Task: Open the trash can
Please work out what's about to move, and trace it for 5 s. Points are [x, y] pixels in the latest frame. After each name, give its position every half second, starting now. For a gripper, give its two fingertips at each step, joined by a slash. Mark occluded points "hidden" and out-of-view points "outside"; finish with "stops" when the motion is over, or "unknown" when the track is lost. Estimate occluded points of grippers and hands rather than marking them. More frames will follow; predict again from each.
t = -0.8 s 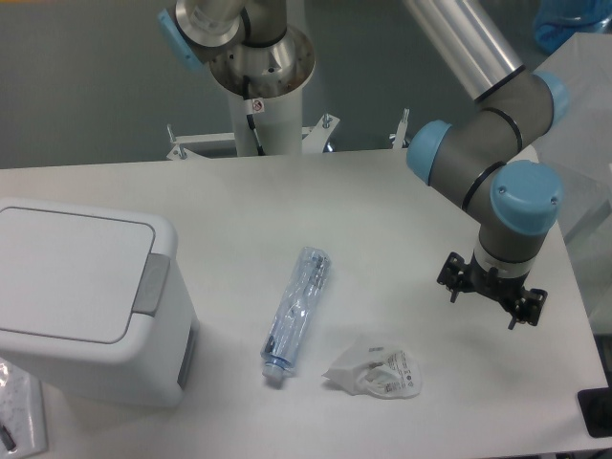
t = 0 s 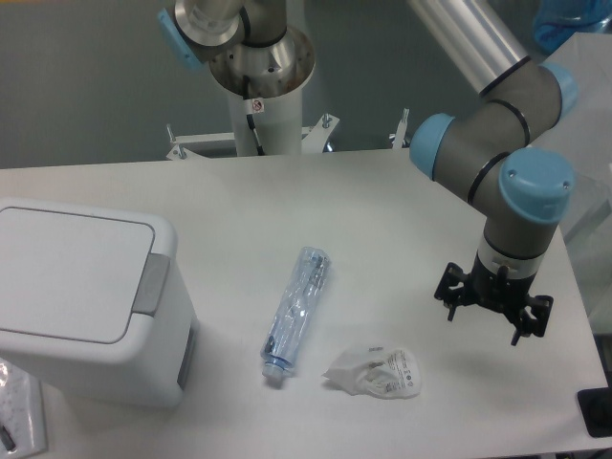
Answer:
white trash can lid: [69, 274] [69, 274] [69, 274] [69, 274] [69, 274] [69, 274] [69, 274] [58, 266] [33, 247] [8, 228] [8, 228]
gripper: [514, 334]/[456, 310] [487, 362]/[419, 344] [409, 394]/[332, 374] [324, 369]/[245, 350] [285, 319]/[208, 300] [235, 306]/[162, 283] [226, 313]/[154, 289] [228, 316]/[157, 293] [230, 318]/[160, 296] [229, 316]/[156, 293] [290, 324]/[219, 299]

